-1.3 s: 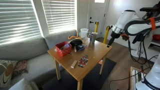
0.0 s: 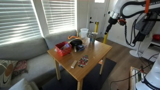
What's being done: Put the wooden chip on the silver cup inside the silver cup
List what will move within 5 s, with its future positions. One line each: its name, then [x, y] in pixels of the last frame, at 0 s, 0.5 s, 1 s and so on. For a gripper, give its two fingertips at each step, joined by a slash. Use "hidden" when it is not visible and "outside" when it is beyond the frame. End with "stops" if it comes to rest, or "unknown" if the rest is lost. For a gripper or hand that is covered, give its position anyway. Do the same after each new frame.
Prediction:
wooden chip: [94, 33] [94, 33] [94, 33] [94, 33] [94, 33] [94, 33] [94, 33] [94, 33] [94, 33] [94, 33] [93, 30]
gripper: [107, 31]/[106, 34] [101, 27]/[100, 30] [98, 28]/[98, 30] [98, 29]/[97, 31] [93, 31]/[92, 34] [94, 31]/[93, 34] [93, 31]/[93, 34] [93, 32]/[92, 34] [92, 33]/[92, 34] [92, 32]/[92, 33] [92, 30]/[92, 31]

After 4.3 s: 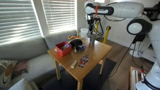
wooden chip: [94, 33] [93, 31] [93, 29] [94, 30] [95, 30] [95, 31] [94, 31] [92, 31] [91, 33] hidden hidden
gripper: [92, 33]/[92, 34] [92, 31]/[92, 32] [90, 26]/[90, 27] [91, 23]/[91, 24] [93, 27]/[92, 27] [94, 29]/[93, 30] [93, 29]/[92, 29] [91, 29]/[90, 30] [90, 30]/[89, 31] [91, 29]/[90, 30] [96, 28]/[95, 30]

